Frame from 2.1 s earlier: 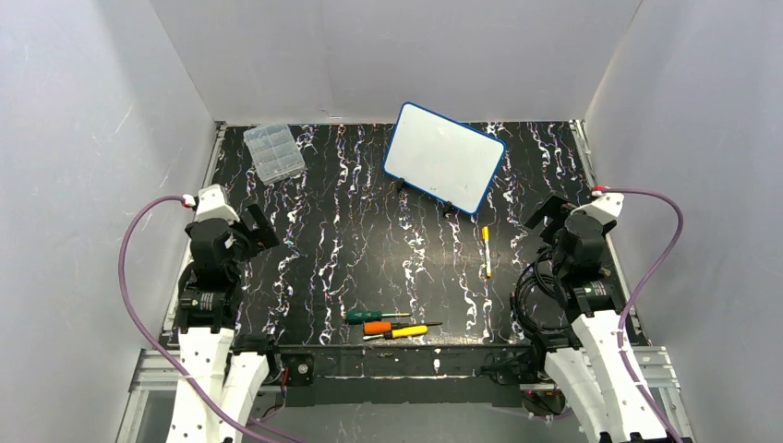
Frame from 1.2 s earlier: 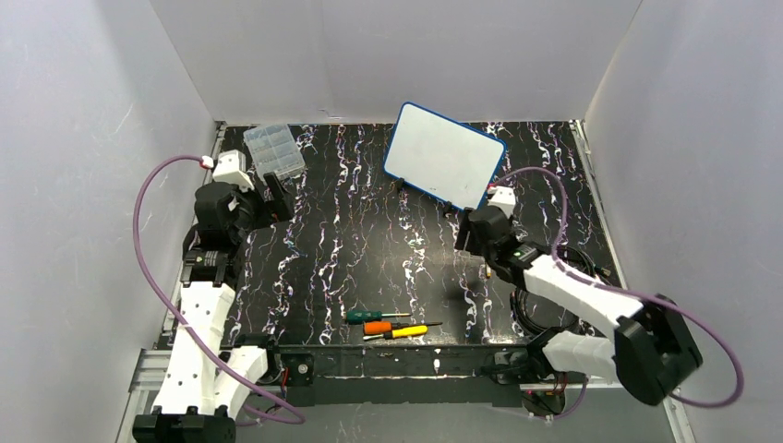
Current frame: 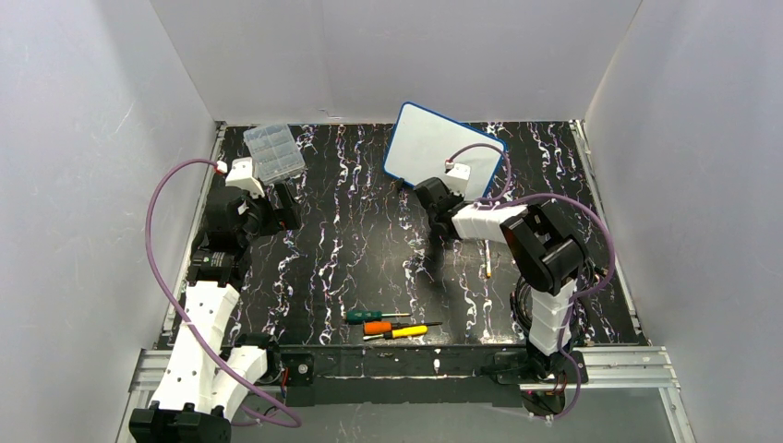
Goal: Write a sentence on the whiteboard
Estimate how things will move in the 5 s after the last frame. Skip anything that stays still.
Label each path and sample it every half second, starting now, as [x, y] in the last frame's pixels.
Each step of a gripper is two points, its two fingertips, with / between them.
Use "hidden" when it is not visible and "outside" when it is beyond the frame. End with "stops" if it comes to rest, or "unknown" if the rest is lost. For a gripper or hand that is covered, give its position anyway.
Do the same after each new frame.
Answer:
blue-framed whiteboard: [444, 158] [434, 161] [395, 187] [383, 201] stops
white marker pen: [487, 255] [487, 255] [487, 255] hidden hidden [486, 255] [466, 265] [429, 289] [432, 294] [426, 297] [417, 293]
orange marker cap: hidden hidden hidden hidden hidden hidden hidden [410, 269] hidden hidden [384, 299]
robot's left gripper: [268, 212]/[302, 206] [268, 211]/[302, 205] [268, 211]/[302, 205] [269, 211]/[303, 206] [272, 212]/[305, 206] [274, 212]/[307, 207] [314, 220]/[343, 233] [385, 291]/[391, 330] [389, 304]/[390, 339] [388, 326]/[388, 329] [384, 307]/[385, 309]
robot's right gripper: [444, 209]/[450, 211] [446, 214]/[448, 214] [424, 231]/[426, 231] [417, 255]/[436, 247] [476, 255]/[495, 255] [485, 263]/[494, 263] [470, 266]/[470, 266] [425, 313]/[425, 313] [422, 333]/[422, 332] [414, 328]/[424, 319] [400, 294]/[413, 285]

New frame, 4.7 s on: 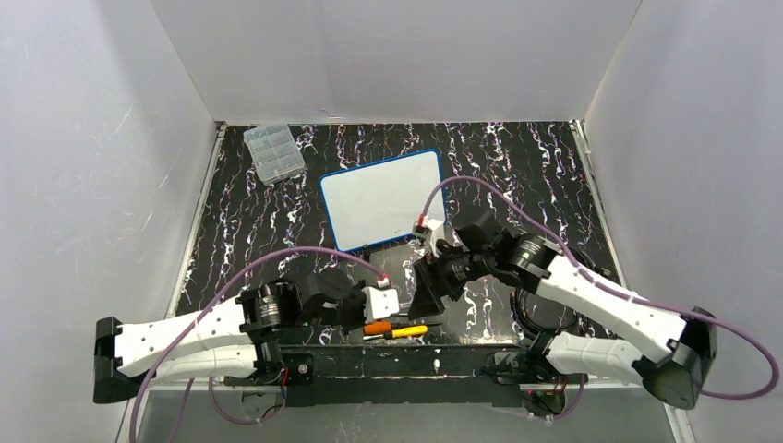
white marker pen: [422, 300] [412, 288] [413, 290] [414, 289] [417, 285] [433, 272] [454, 256] [474, 240] [483, 235] [484, 234] [451, 228]
orange marker cap: hidden [384, 299] [385, 298] [385, 299] [390, 294] hidden hidden hidden hidden [423, 281] [423, 281]
robot's left gripper: [384, 313]/[384, 316] [387, 307]/[387, 309] [387, 307]/[387, 309] [388, 309]/[389, 311] [390, 307]/[390, 309] [384, 293]/[385, 295] [393, 281]/[394, 283] [416, 281]/[417, 281] [416, 280]/[423, 284] [405, 271]/[422, 280] [340, 220]/[362, 227]
robot's right gripper: [408, 316]/[422, 301] [398, 287]/[406, 283] [399, 294]/[404, 291] [400, 291]/[403, 289] [403, 287]/[405, 286] [442, 258]/[443, 256] [464, 248]/[466, 246] [468, 231]/[471, 231] [478, 230]/[482, 229] [479, 229]/[483, 229] [459, 235]/[462, 234]

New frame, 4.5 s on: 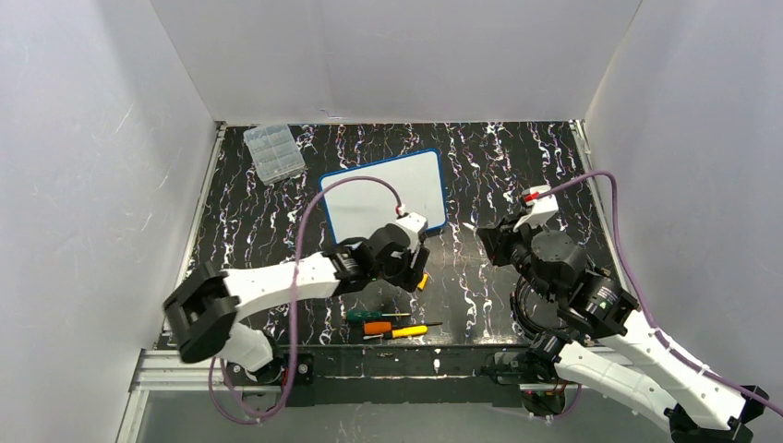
white marker pen: [485, 234] [449, 227] [413, 221] [377, 212] [363, 211] [359, 211] [358, 211] [358, 211] [358, 210] [357, 204] [356, 200]
robot's left gripper: [404, 268]/[422, 278] [332, 216]/[354, 222] [294, 198]/[306, 195] [313, 196]/[320, 192] [322, 195]/[328, 192] [328, 199]/[331, 197] stops
robot's right gripper: [479, 229]/[482, 229] [455, 235]/[458, 234] [411, 227]/[414, 225] [368, 206]/[371, 204] [353, 207]/[355, 206] [350, 207]/[352, 206] [349, 206]/[351, 205] [349, 207]/[351, 206] [350, 207]/[352, 205] [350, 200]/[353, 199] [348, 192]/[351, 190]

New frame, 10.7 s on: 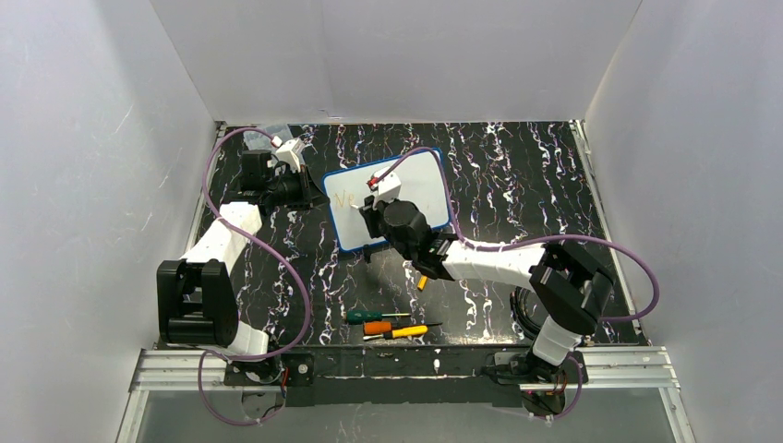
robot's right gripper: [363, 207]/[366, 206] [367, 204]/[370, 203] [369, 202]/[373, 201] [366, 199]/[369, 197] [366, 198]/[369, 197] [374, 210]/[377, 208] [372, 199]/[375, 198] [372, 200]/[375, 199] [378, 209]/[381, 208] [375, 198]/[379, 197] [375, 197]/[378, 196]

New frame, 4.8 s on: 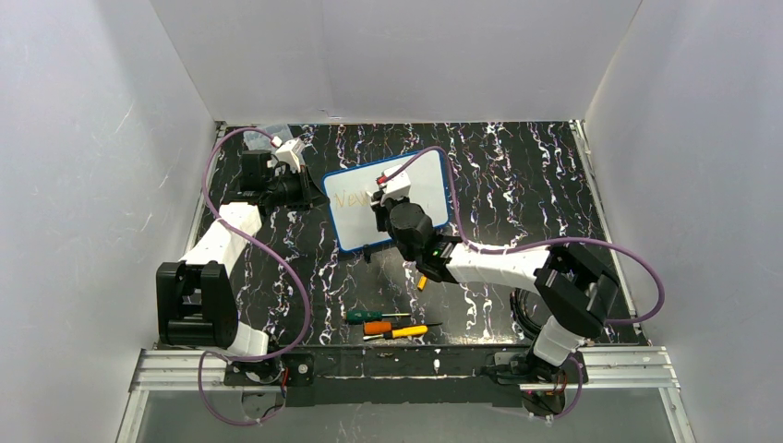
white marker pen: [379, 207] [381, 206] [395, 198] [398, 196] [399, 196] [398, 200] [398, 201] [398, 206] [395, 212] [397, 206] [402, 201]
robot's right gripper: [375, 197]/[379, 196] [374, 199]/[377, 197] [394, 186]/[397, 185] [391, 188]/[394, 187] [393, 190]/[396, 189] [392, 197]/[395, 196] [393, 193]/[396, 192] [393, 196]/[397, 195] [390, 207]/[393, 206] [389, 199]/[392, 198] [398, 192]/[401, 191]

